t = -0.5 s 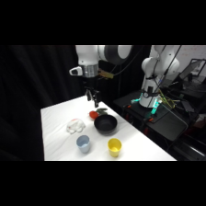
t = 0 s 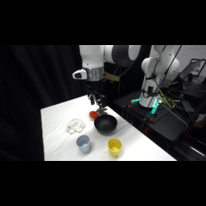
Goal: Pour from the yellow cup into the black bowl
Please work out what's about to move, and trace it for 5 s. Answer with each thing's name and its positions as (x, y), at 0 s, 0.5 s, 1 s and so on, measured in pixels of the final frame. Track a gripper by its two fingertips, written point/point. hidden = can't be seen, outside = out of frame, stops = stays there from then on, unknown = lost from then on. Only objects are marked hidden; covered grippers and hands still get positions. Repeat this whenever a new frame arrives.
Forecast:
yellow cup: (115, 147) (115, 147) (115, 147) (115, 147) (114, 147) (114, 146) (114, 143) (113, 133) (112, 123) (111, 114) (112, 109)
gripper: (93, 104)/(101, 112) (106, 116)/(119, 127) (118, 130)/(133, 143) (119, 140)/(134, 153) (117, 146)/(131, 158) (119, 150)/(123, 154) (117, 150)/(118, 151) (111, 140)/(112, 141) (111, 124)/(112, 124) (118, 111)/(119, 111) (122, 99)/(122, 98)

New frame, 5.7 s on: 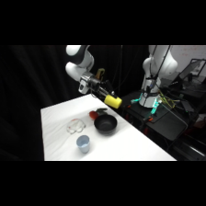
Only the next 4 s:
yellow cup: (113, 101) (108, 108) (108, 116) (108, 125) (105, 134) (104, 141) (104, 145) (104, 143) (105, 143)
gripper: (116, 98)/(117, 98) (111, 106)/(111, 106) (114, 116)/(114, 116) (110, 125)/(111, 125) (108, 135)/(108, 136) (109, 148)/(110, 149) (108, 150)/(109, 150) (107, 147)/(110, 149) (105, 135)/(116, 146)

